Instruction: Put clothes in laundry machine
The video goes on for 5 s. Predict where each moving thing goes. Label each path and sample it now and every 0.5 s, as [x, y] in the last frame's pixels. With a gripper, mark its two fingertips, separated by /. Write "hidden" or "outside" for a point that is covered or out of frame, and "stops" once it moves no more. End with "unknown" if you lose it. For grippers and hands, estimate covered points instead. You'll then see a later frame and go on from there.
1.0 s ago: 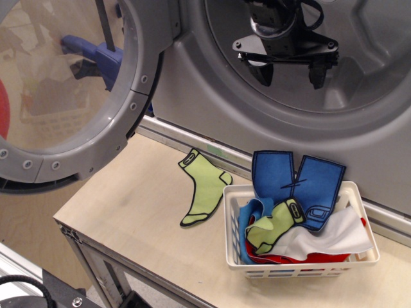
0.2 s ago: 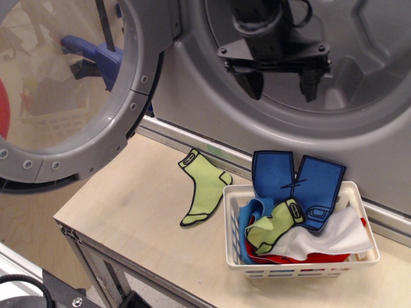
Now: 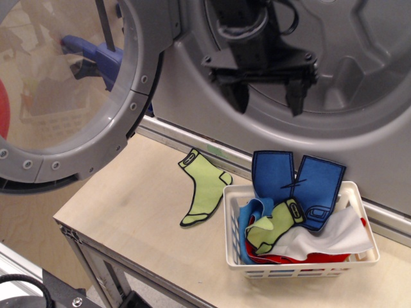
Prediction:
light green sock: [274, 226] [274, 226] [274, 226] [272, 226] [265, 230] [268, 229] [283, 209] [307, 156] [333, 103] [340, 71] [351, 37]
plain blue cloth: [254, 228] [254, 228] [254, 228] [253, 229] [245, 229] [250, 230] [258, 223] [278, 176] [304, 132] [304, 98] [302, 59]
red garment with black outline: [276, 247] [276, 247] [276, 247] [276, 247] [274, 248] [274, 246] [277, 235] [298, 198] [322, 155] [319, 120] [316, 74]
red cloth: [308, 250] [308, 250] [308, 250] [308, 250] [308, 250] [307, 251] [308, 252] [305, 243] [311, 224] [287, 226] [248, 235]
white cloth: [322, 237] [322, 237] [322, 237] [322, 237] [322, 237] [322, 236] [329, 237] [344, 237] [336, 225] [318, 228] [290, 236]
blue denim-print shorts: [297, 189] [297, 189] [297, 189] [297, 189] [297, 189] [297, 188] [308, 183] [317, 174] [319, 166] [314, 170] [306, 175]
black robot gripper: [241, 114]/[297, 116] [232, 174]/[290, 180] [241, 197]/[301, 198] [240, 210]/[298, 214] [231, 221]/[286, 231] [252, 227]/[281, 234] [265, 198]/[276, 200] [290, 146]/[303, 147] [316, 94]/[329, 94] [324, 65]/[338, 65] [334, 35]/[348, 33]

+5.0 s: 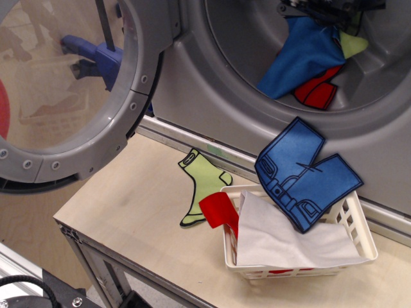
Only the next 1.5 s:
light green sock: [351, 37] [357, 43] [365, 36] [365, 36]
black robot gripper: [334, 35]/[348, 33] [321, 49]/[352, 45] [299, 60]/[354, 50] [283, 90]/[340, 83]

